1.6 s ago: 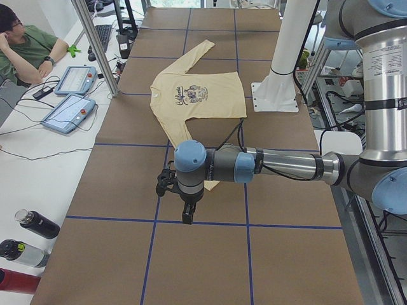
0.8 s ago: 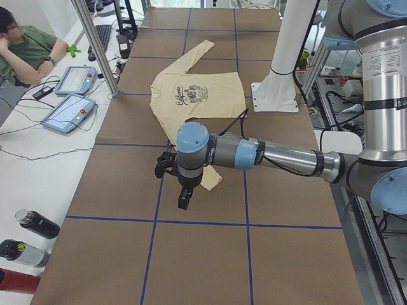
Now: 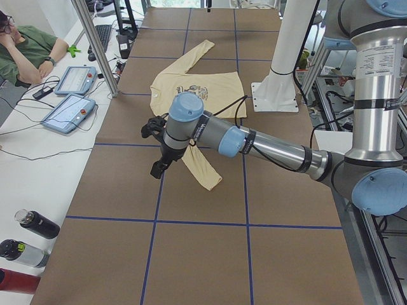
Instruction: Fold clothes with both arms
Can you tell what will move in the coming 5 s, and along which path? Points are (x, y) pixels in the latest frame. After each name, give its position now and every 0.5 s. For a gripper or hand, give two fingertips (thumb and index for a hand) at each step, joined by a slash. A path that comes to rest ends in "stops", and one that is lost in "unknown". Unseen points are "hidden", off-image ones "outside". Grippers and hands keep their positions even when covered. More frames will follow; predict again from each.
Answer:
hand on the left: (13, 37)/(8, 33) (13, 38)/(9, 33) (13, 38)/(9, 34) (13, 38)/(9, 34) (13, 38)/(9, 34) (13, 38)/(9, 34) (13, 38)/(9, 34) (15, 39)/(14, 35) (18, 40)/(20, 37) (20, 41)/(27, 38) (18, 40)/(22, 36)
robot's left gripper: (158, 176)/(174, 161) (151, 170)/(168, 156) stops
robot's right gripper: (209, 12)/(208, 7) (207, 24)/(206, 18) (206, 33)/(206, 28) (206, 39)/(206, 35) (206, 41)/(206, 38) (205, 41)/(206, 39) (206, 42)/(206, 39) (206, 42)/(206, 40) (206, 41)/(206, 41) (201, 39)/(202, 39) (184, 43)/(184, 43)

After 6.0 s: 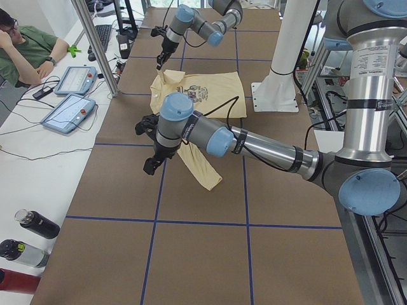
robot's left gripper: (152, 173)/(168, 158) (152, 173)/(169, 159) (152, 172)/(169, 157) (157, 166)/(174, 152) (173, 166)/(188, 152) (190, 169)/(202, 156) (201, 174)/(213, 162) (205, 178)/(217, 166) (210, 180)/(221, 170) (214, 181)/(221, 175) (214, 181)/(218, 177)
robot's right gripper: (159, 71)/(159, 71) (159, 86)/(161, 84) (156, 87)/(164, 80) (163, 71)/(170, 64) (178, 48)/(181, 41) (187, 30)/(188, 23) (196, 23)/(196, 17) stops

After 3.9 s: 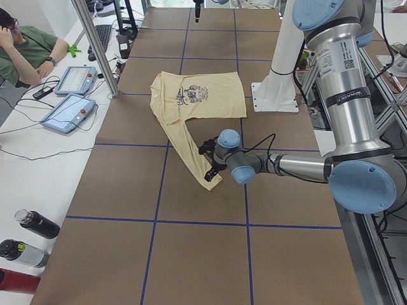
yellow long-sleeved shirt: (193, 105) (193, 105) (193, 105) (193, 105) (193, 104) (194, 102) (194, 99) stops
robot's left gripper: (209, 180)/(220, 169) (214, 181)/(221, 175) (214, 181)/(219, 177) (214, 176)/(214, 176) (208, 156)/(208, 156) (195, 118)/(195, 117) (188, 83)/(188, 83) (180, 59)/(180, 59) (186, 60)/(186, 58) (186, 60)/(189, 52) (193, 80)/(198, 70)

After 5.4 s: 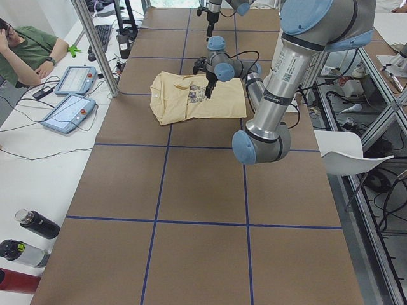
hand on the left: (6, 34)/(3, 29) (8, 33)/(4, 28) (11, 32)/(5, 27) (8, 31)/(9, 26) (6, 31)/(13, 25) (15, 33)/(13, 27) (15, 35)/(10, 29) (13, 36)/(8, 31) stops
robot's left gripper: (208, 98)/(214, 87) (224, 110)/(227, 98) (236, 119)/(236, 108) (242, 117)/(242, 112) (244, 117)/(244, 113) (244, 118)/(244, 114) (245, 118)/(245, 114) (245, 117)/(245, 116) (245, 115)/(245, 115) (245, 111)/(245, 111) (245, 110)/(245, 110)
robot's right gripper: (208, 42)/(210, 37) (222, 57)/(224, 51) (225, 60)/(227, 54) (225, 61)/(227, 55) (225, 61)/(227, 55) (225, 61)/(227, 55) (225, 61)/(227, 55) (225, 61)/(227, 55) (228, 64)/(229, 57) (230, 69)/(231, 64) (231, 71)/(232, 68)

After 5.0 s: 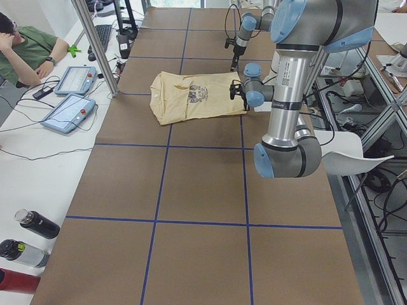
yellow long-sleeved shirt: (195, 96) (195, 96) (195, 96) (195, 96) (195, 96) (196, 96) (203, 93) (215, 90) (213, 92) (208, 94) (206, 95)
robot's left gripper: (245, 110)/(245, 110) (245, 110)/(245, 110) (245, 110)/(245, 110) (246, 110)/(246, 109) (247, 109)/(247, 109) (247, 108)/(247, 108) (249, 100)/(250, 100) (265, 80)/(265, 79) (244, 87)/(244, 87) (209, 92)/(209, 92) (195, 99)/(195, 98)
robot's right gripper: (232, 71)/(232, 68) (232, 73)/(233, 69) (233, 73)/(233, 70) (235, 74)/(235, 71) (235, 75)/(235, 72) (235, 73)/(235, 73) (237, 67)/(237, 67) (253, 44)/(253, 44) (236, 53)/(237, 53) (210, 48)/(210, 48) (196, 53)/(196, 53)

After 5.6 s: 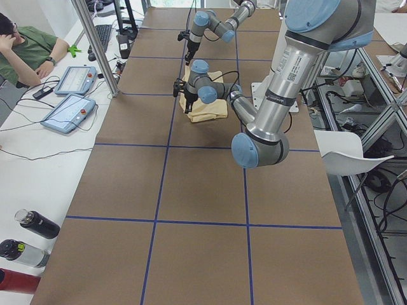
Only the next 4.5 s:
yellow long-sleeved shirt: (203, 96) (203, 97) (203, 97) (203, 97) (203, 97) (203, 97) (202, 98) (198, 100) (189, 107) (179, 114)
robot's left gripper: (186, 113)/(186, 113) (187, 111)/(188, 105) (211, 110)/(213, 98) (220, 115)/(222, 104) (220, 116)/(222, 110) (221, 116)/(222, 112) (221, 117)/(222, 117) (205, 125)/(205, 124) (160, 129)/(160, 129) (143, 124)/(145, 122)

